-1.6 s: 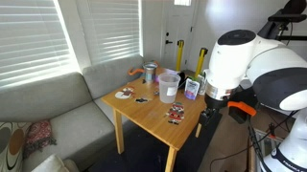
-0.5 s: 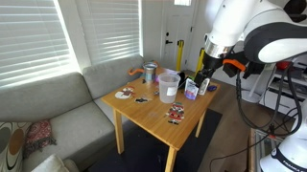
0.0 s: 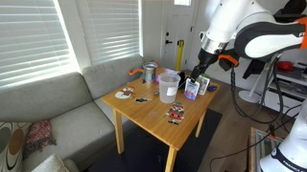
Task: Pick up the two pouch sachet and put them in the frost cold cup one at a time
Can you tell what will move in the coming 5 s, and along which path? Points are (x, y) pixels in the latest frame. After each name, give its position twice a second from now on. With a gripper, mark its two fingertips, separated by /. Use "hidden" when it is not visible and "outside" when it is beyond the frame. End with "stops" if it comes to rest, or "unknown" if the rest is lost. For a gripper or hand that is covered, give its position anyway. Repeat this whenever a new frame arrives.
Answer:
purple and white pouch: (192, 88) (192, 88) (192, 88) (191, 87) (190, 79) (187, 65) (187, 63) (182, 62) (177, 65) (174, 69) (171, 72)
gripper: (201, 73)/(192, 81) (198, 75)/(190, 83) (195, 79)/(191, 83) (193, 78)/(192, 79) (196, 71)/(194, 73) (194, 52)/(192, 53) (192, 51)/(191, 53) (188, 49)/(186, 50) (183, 55)/(182, 56) (178, 58)/(177, 59) (177, 61)/(175, 63)

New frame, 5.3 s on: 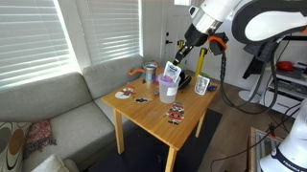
purple and white pouch: (171, 73) (170, 76) (170, 81) (170, 84) (168, 86) (166, 89) stops
gripper: (176, 62)/(175, 64) (176, 65)/(174, 66) (175, 70)/(174, 71) (175, 72)/(174, 73) (177, 71)/(172, 75) (184, 60)/(175, 65) (201, 57)/(189, 61) (211, 66)/(198, 70) (211, 67)/(198, 71) (207, 72)/(196, 76) (202, 76)/(197, 78)

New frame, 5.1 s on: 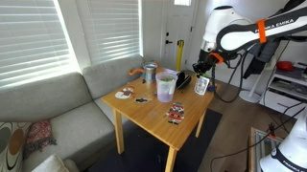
white pouch with green cap: (202, 84) (202, 83) (197, 76) (193, 68) (189, 63) (178, 59) (172, 60) (171, 63) (170, 66) (169, 70) (167, 81)
gripper: (202, 76)/(198, 77) (199, 73)/(199, 73) (196, 66)/(196, 66) (187, 53)/(187, 53) (187, 53)/(187, 54) (177, 48)/(177, 48) (171, 49)/(171, 49) (170, 53)/(170, 53) (170, 56)/(169, 56) (169, 58)/(169, 59) (168, 58)/(168, 61)

